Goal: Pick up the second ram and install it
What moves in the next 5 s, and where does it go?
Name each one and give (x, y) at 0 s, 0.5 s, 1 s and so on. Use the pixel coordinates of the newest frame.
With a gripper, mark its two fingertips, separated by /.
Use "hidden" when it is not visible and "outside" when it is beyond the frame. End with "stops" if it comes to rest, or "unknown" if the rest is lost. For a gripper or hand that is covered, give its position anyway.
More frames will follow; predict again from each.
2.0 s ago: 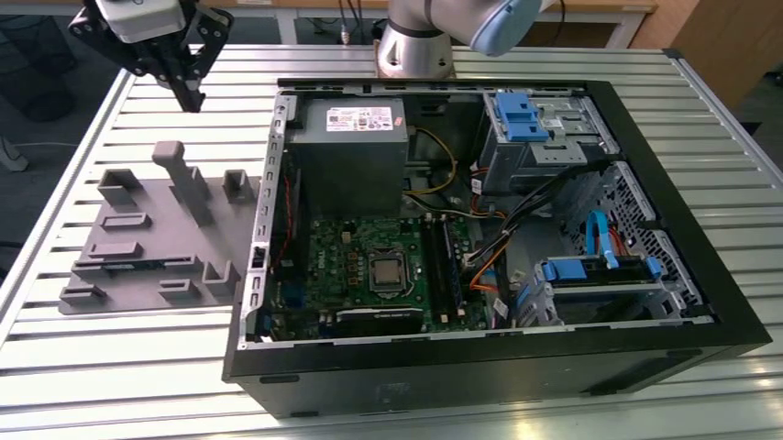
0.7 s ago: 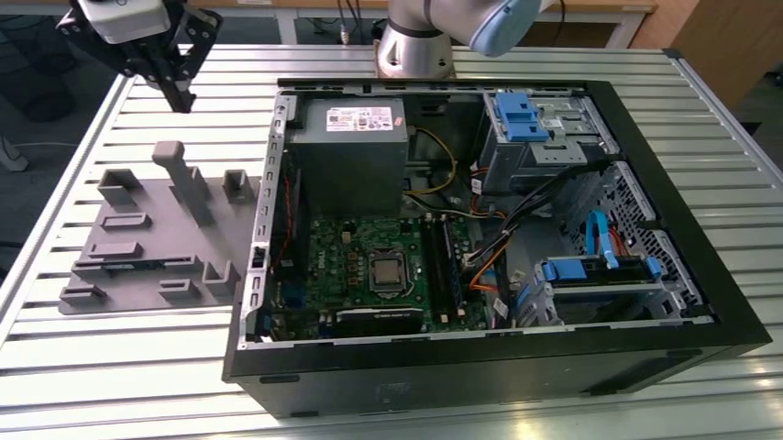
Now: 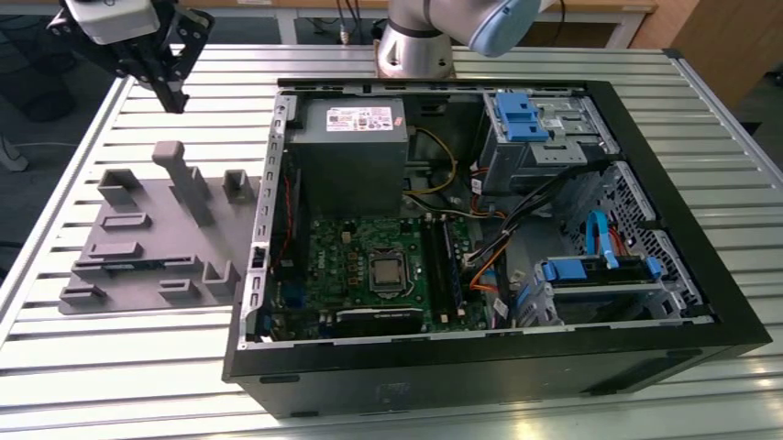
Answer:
gripper: (182, 115)/(182, 115) (178, 115)/(177, 115) (173, 116)/(173, 116) (169, 116)/(169, 116) (164, 117)/(164, 117) (159, 118)/(158, 118) (151, 121)/(151, 121) (140, 122)/(140, 122) (132, 123)/(132, 123) (125, 124)/(124, 124) (117, 124)/(117, 124)

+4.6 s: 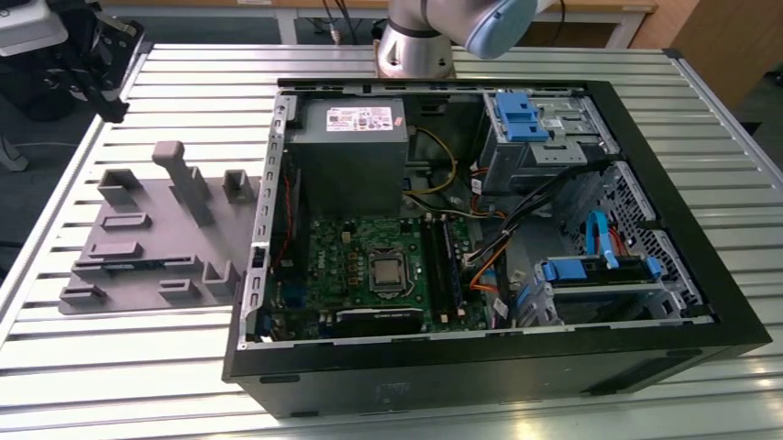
gripper: (123, 124)/(122, 124) (116, 124)/(116, 124) (112, 124)/(111, 124) (106, 124)/(106, 124) (101, 124)/(100, 124) (95, 124)/(94, 124) (88, 124)/(88, 124) (82, 125)/(82, 125) stops

